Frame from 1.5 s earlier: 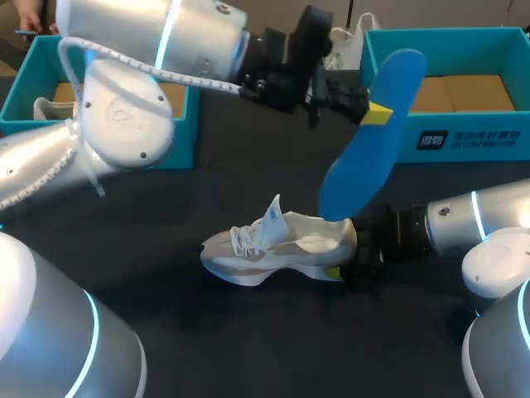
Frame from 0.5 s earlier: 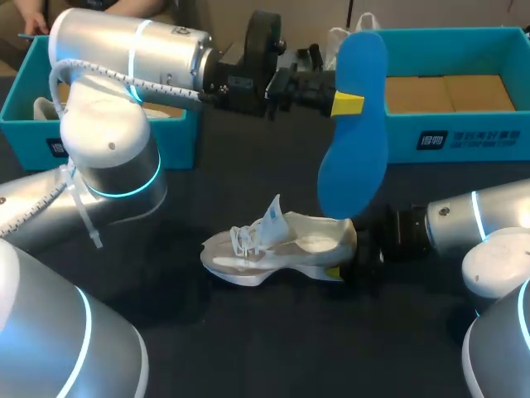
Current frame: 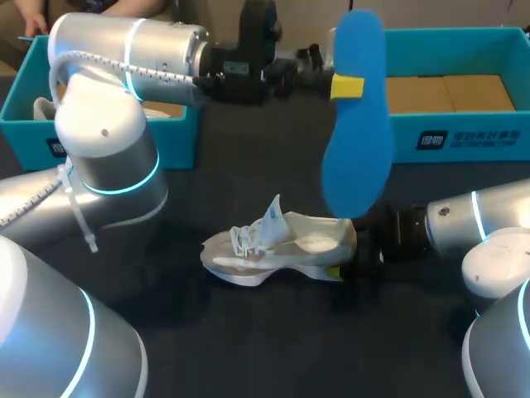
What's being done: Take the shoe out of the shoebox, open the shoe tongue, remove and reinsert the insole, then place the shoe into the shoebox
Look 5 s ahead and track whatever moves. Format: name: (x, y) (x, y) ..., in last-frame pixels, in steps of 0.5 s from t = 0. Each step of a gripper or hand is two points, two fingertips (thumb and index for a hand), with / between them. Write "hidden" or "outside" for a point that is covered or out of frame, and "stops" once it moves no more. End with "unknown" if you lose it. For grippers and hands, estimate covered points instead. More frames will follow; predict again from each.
blue and black insole: (358, 121) (357, 137) (357, 152) (356, 166) (354, 179) (353, 184) stops
hand on the right: outside outside (60, 27)/(55, 33) (57, 28)/(54, 34) (53, 31)/(53, 35) (51, 32)/(53, 36) (52, 31)/(53, 35) (54, 28)/(55, 35) (53, 29)/(55, 35) stops
robot's left gripper: (363, 87)/(362, 87) (371, 65)/(371, 64) (366, 88)/(366, 87) (362, 119)/(362, 118) (359, 129)/(359, 128) stops
robot's right gripper: (325, 272)/(327, 240) (325, 272)/(327, 240) (325, 272)/(327, 240) (325, 272)/(327, 240) (325, 272)/(327, 240) (325, 274)/(327, 238) (331, 269)/(335, 234) (343, 266)/(349, 231) (350, 260)/(356, 224) (356, 259)/(360, 223) (360, 254)/(363, 218)

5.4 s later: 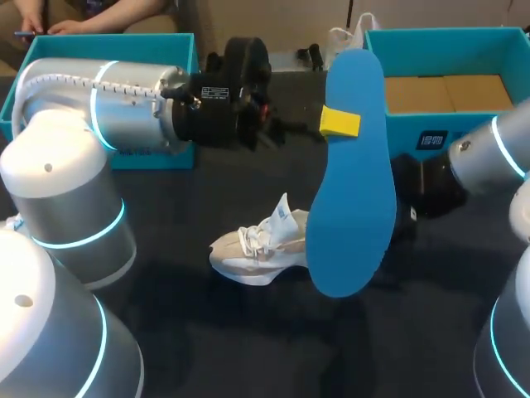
robot's right gripper: (365, 245)/(367, 209) (364, 238)/(364, 202) (362, 234)/(360, 197) (358, 232)/(359, 195) (360, 231)/(358, 193) (359, 226)/(355, 189) (340, 239)/(336, 201) (336, 238)/(332, 200) stops

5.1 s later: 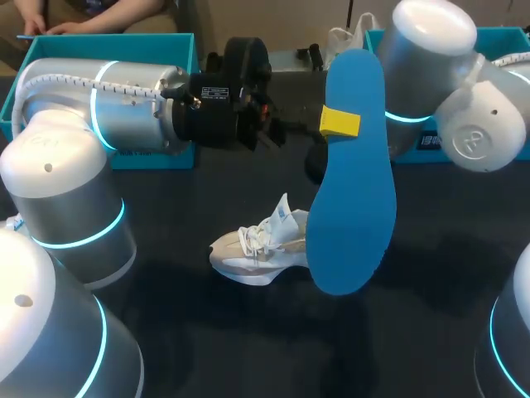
white and beige sneaker: (287, 247) (287, 247) (287, 247) (287, 247) (287, 246) (287, 245) (285, 217) (290, 219) (288, 219) (292, 218) (294, 223)
robot's right gripper: (335, 238)/(332, 200) (334, 231)/(332, 194) (323, 235)/(322, 198) (317, 240)/(314, 206) (311, 235)/(309, 218) (310, 233)/(310, 232) (317, 217)/(317, 216) (315, 223)/(316, 223) (312, 224)/(313, 223) (315, 225)/(317, 224) (320, 236)/(321, 237)

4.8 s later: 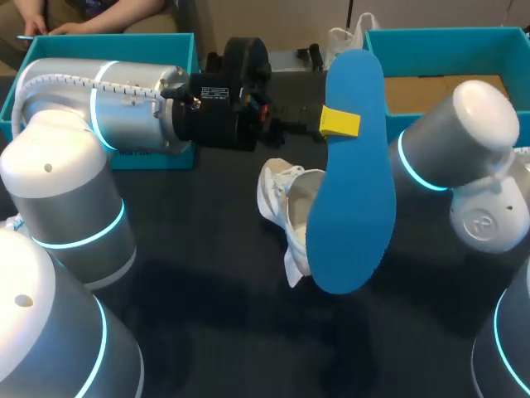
blue and black insole: (353, 184) (353, 184) (353, 184) (353, 184) (353, 184) (353, 184) (353, 184) (353, 184) (353, 184) (353, 184) (334, 176)
white and beige sneaker: (296, 221) (292, 227) (293, 232) stops
robot's left gripper: (359, 129)/(358, 128) (359, 129)/(358, 128) (359, 129)/(358, 128) (359, 129)/(358, 128) (359, 129)/(358, 128) (359, 129)/(358, 128) (359, 129)/(358, 128) (359, 129)/(358, 128) (359, 129)/(358, 128) (359, 129)/(358, 128) (339, 150)/(338, 151)
robot's right gripper: (321, 234)/(323, 234) (315, 243)/(316, 243) (312, 249)/(317, 250) (293, 239)/(324, 247) (300, 219)/(331, 228) (307, 216)/(331, 226) (313, 203)/(332, 219) (331, 168)/(343, 194) (342, 172)/(348, 199) stops

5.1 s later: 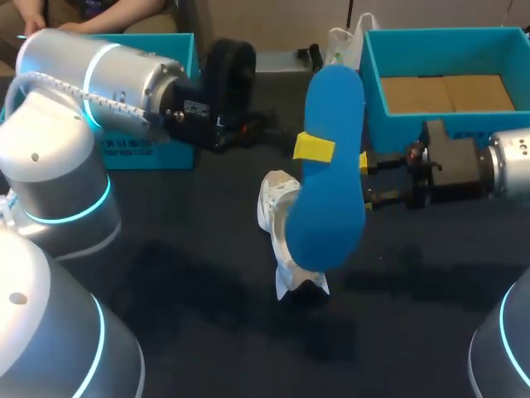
blue and black insole: (330, 174) (303, 171) (283, 177) (280, 174) (272, 183) (266, 191) (269, 195) (277, 199) (296, 199) (306, 192) (311, 195)
robot's left gripper: (334, 152)/(333, 153) (304, 162)/(302, 164) (282, 182)/(281, 185) (280, 170)/(279, 173) (274, 185)/(274, 188) (262, 201)/(261, 203) (260, 209)/(259, 210) (276, 215)/(275, 216) (299, 214)/(299, 215) (313, 215)/(313, 216) (301, 206)/(295, 225)
robot's right gripper: (342, 172)/(348, 199) (342, 172)/(348, 199) (342, 172)/(348, 199) (342, 173)/(348, 199) (342, 173)/(348, 199) (342, 172)/(348, 199) (341, 164)/(344, 196) (318, 159)/(321, 192) (308, 166)/(309, 182) (308, 174)/(308, 176) (312, 179)/(312, 180)

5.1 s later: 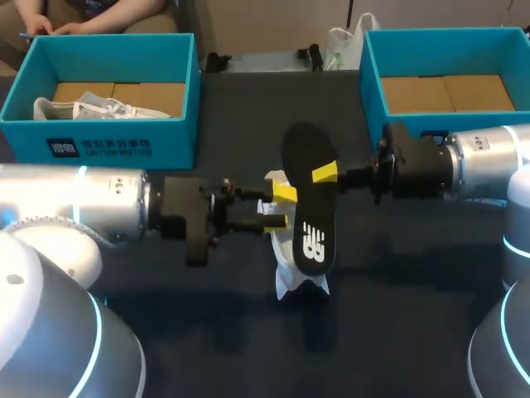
blue and black insole: (312, 196) (312, 202) (310, 206) (306, 203) (303, 201) (302, 200) (302, 198) (303, 197) (304, 193) stops
hand on the left: (51, 32)/(35, 36) (47, 32)/(32, 38) outside outside outside outside outside (25, 45)/(12, 45) (25, 45)/(12, 45) outside outside
robot's left gripper: (295, 199)/(287, 222) (283, 173)/(263, 207) (294, 171)/(260, 203) (300, 162)/(260, 193) (311, 152)/(265, 182) (327, 158)/(274, 177) (326, 158)/(270, 167) (328, 153)/(272, 158) (327, 154)/(271, 157) (311, 159)/(257, 165) (291, 150)/(242, 163)
robot's right gripper: (312, 180)/(313, 181) (313, 187)/(314, 188) (311, 190)/(311, 192) (307, 186)/(307, 188) (302, 186)/(303, 187) (300, 188)/(300, 189) (301, 185)/(302, 186) (304, 182)/(304, 183) (304, 179)/(304, 180) (306, 177)/(306, 178) (305, 174)/(305, 175)

